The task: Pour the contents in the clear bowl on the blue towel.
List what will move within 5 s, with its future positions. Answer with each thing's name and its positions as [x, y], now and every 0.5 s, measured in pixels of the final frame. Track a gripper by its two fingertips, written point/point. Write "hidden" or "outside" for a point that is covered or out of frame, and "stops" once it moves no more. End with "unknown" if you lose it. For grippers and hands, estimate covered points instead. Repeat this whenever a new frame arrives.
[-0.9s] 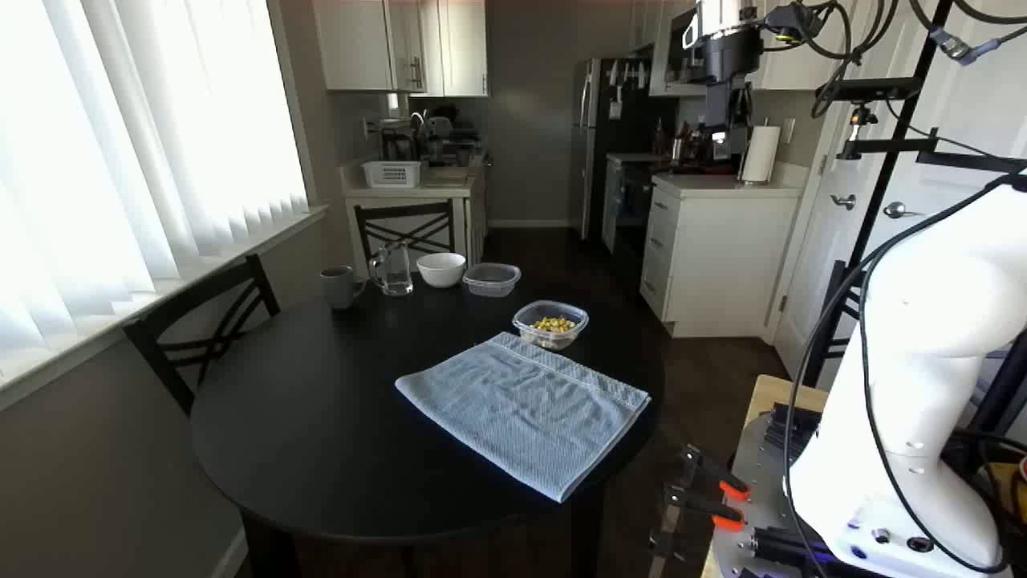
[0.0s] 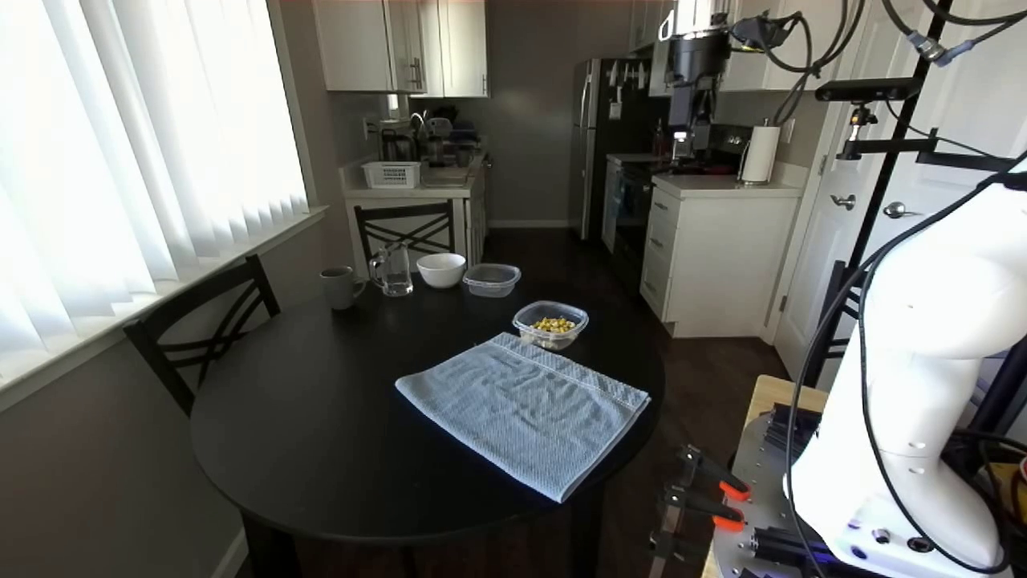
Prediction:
gripper: [699, 148]/[681, 157] [600, 187]/[579, 198] [569, 238]/[545, 250] [564, 240]/[539, 253] [555, 264]/[533, 278] [552, 300]/[533, 315] [547, 328]/[530, 342] [541, 336]/[525, 350] [536, 342]/[528, 349] [532, 341]/[530, 343] [538, 333]/[530, 339]

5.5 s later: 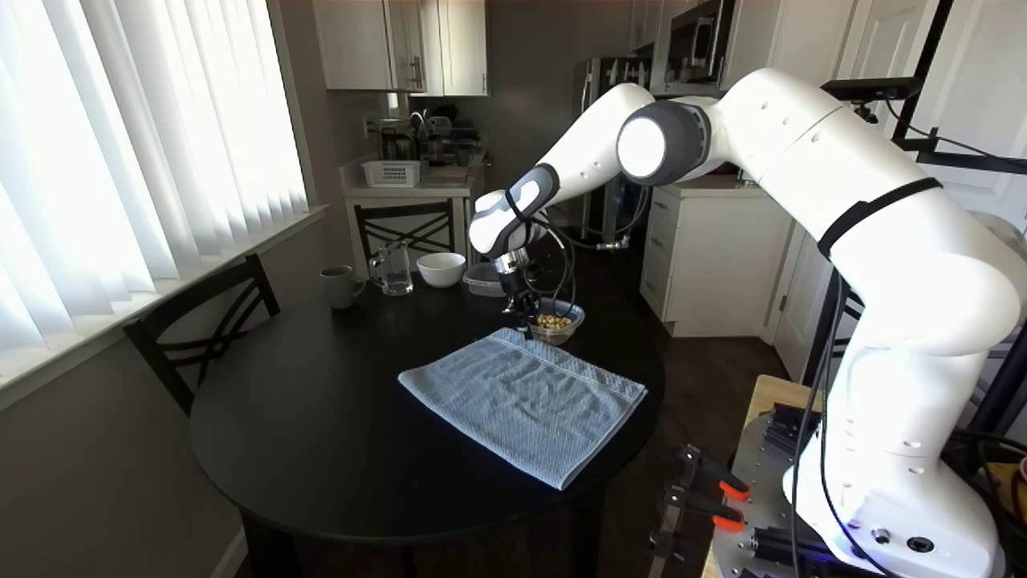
clear plastic bowl: [549, 321] [551, 319] [553, 318] [549, 334] [546, 343] [549, 334] [555, 326] [574, 326] [586, 325] stops
yellow and white food pieces: [552, 326] [553, 324] [553, 325] [549, 341] [546, 352] [549, 347] [554, 345] [573, 356] [578, 368] [564, 379] [557, 382]
gripper: [537, 333]/[530, 339] [535, 328]/[534, 329] [538, 326]/[537, 327] [530, 345]/[528, 346] [535, 352]/[533, 353] [541, 344]/[541, 344] [561, 317]/[561, 316] [584, 314]/[584, 312] [591, 301]/[591, 300] [585, 302]/[584, 300] [581, 304]/[581, 302]

